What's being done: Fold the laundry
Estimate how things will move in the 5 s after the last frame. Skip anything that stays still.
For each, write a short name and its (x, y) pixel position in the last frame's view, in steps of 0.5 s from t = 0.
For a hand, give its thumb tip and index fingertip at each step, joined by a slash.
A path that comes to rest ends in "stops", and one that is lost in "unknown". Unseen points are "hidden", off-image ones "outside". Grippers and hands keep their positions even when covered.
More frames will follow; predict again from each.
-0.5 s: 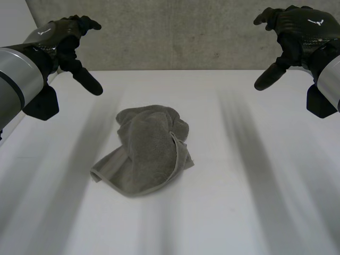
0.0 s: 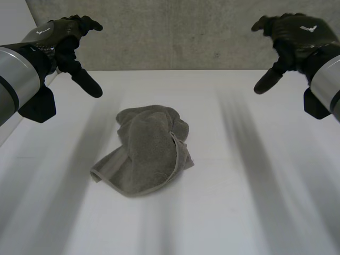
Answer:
gray towel: (146, 151) (146, 151) (146, 150) (137, 135) (128, 121) (124, 106) (202, 100) (203, 121) (173, 71) (183, 144) (182, 142)
left robot hand: (99, 95)/(101, 28) (96, 141)/(104, 90) (92, 183)/(107, 147) (70, 124)/(82, 98) (47, 65)/(57, 48) (26, 11)/(34, 3) (51, 60)/(61, 41) (92, 90)/(100, 80) (70, 71)/(79, 57) (77, 189)/(92, 147) (85, 186)/(103, 138)
right robot hand: (257, 91)/(253, 30) (247, 126)/(232, 74) (236, 158)/(211, 117) (222, 142)/(202, 109) (207, 126)/(193, 102) (198, 107)/(189, 91) (275, 47)/(260, 35) (255, 82)/(243, 66) (256, 89)/(239, 68) (252, 190)/(227, 165) (259, 180)/(241, 159)

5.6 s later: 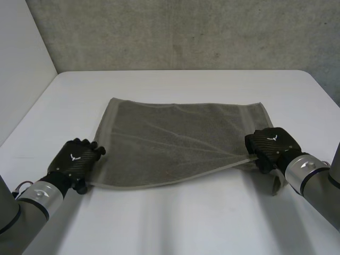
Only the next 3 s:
gray towel: (181, 141) (182, 139) (182, 140) (181, 141) (179, 133) (188, 140) (181, 65)
left robot hand: (82, 191)/(104, 152) (83, 171)/(91, 152) (70, 165)/(77, 150) (56, 159)/(62, 147) (35, 126)/(42, 116) (45, 115)/(53, 106) outside
right robot hand: (262, 169)/(250, 152) (262, 169)/(250, 152) (271, 175)/(257, 157) (279, 180)/(264, 163) (300, 143)/(286, 128) (299, 120)/(285, 109) outside

